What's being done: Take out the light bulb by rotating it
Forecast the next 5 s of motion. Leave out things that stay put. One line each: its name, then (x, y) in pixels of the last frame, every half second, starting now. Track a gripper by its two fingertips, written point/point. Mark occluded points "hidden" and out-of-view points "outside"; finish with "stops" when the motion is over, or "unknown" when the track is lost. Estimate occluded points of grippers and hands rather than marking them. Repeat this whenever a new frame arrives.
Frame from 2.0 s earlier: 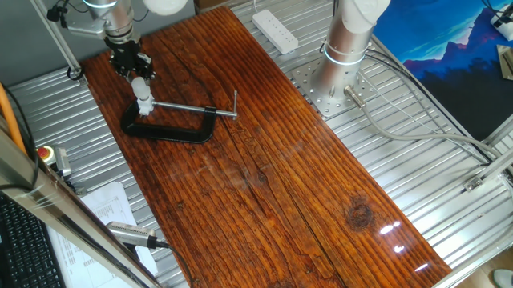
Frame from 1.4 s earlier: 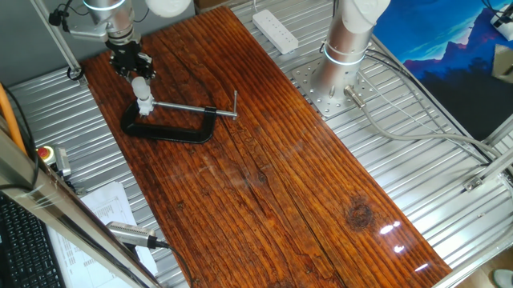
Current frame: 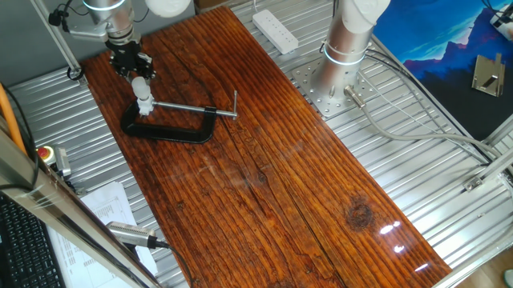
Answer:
white light bulb: (141, 89) (141, 89) (141, 89) (141, 89) (142, 89) (141, 89) (139, 87) (137, 85) (135, 82) (134, 75) (128, 73)
white toilet paper roll: hidden (504, 41) (499, 54) (491, 70) stops
gripper: (147, 83)/(133, 81) (147, 82)/(133, 81) (146, 80)/(132, 83) (146, 79)/(133, 85) (144, 79)/(134, 87) (142, 78)/(134, 88) (139, 77)/(132, 87) (137, 74)/(129, 84) (136, 71)/(126, 80) (136, 63)/(124, 70) (128, 60)/(114, 65)

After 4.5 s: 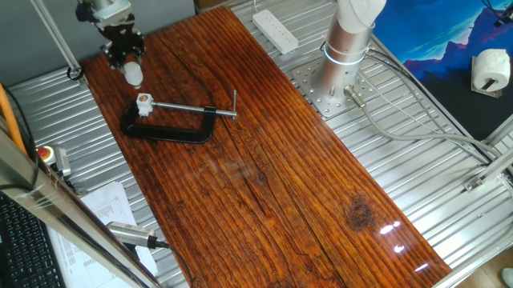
white light bulb: (134, 75) (128, 73) (121, 71) (118, 70) (117, 72) (118, 74) stops
gripper: (136, 63)/(124, 70) (128, 60)/(114, 65) (126, 62)/(111, 63) (126, 66)/(112, 63) (124, 69)/(112, 64) (124, 71)/(114, 64) (127, 73)/(118, 65) stops

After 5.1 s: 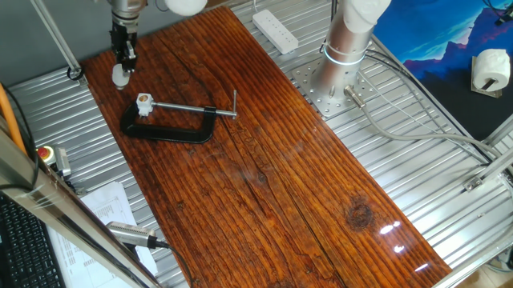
white light bulb: (120, 76) (113, 78) (109, 82) (110, 82) (110, 82) (110, 82) (113, 83) (129, 85) (136, 85) stops
gripper: (126, 76)/(120, 67) (116, 79)/(110, 69) (117, 82)/(111, 73) (117, 82)/(111, 73) (117, 82)/(111, 73) (117, 82)/(111, 73) (117, 81)/(111, 72) (117, 81)/(111, 71) (118, 82)/(110, 70) stops

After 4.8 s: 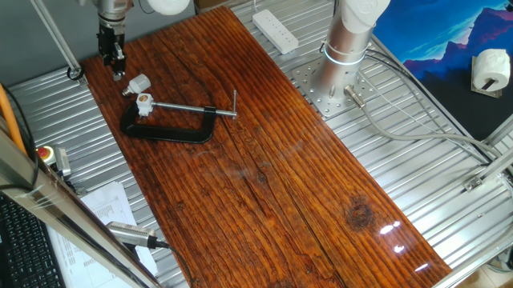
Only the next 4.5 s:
gripper: (117, 79)/(108, 67) (117, 78)/(108, 66) (117, 76)/(108, 64) (115, 72)/(108, 64) (115, 72)/(109, 64) (115, 72)/(109, 64) (114, 69)/(110, 65) (112, 66)/(112, 66) stops

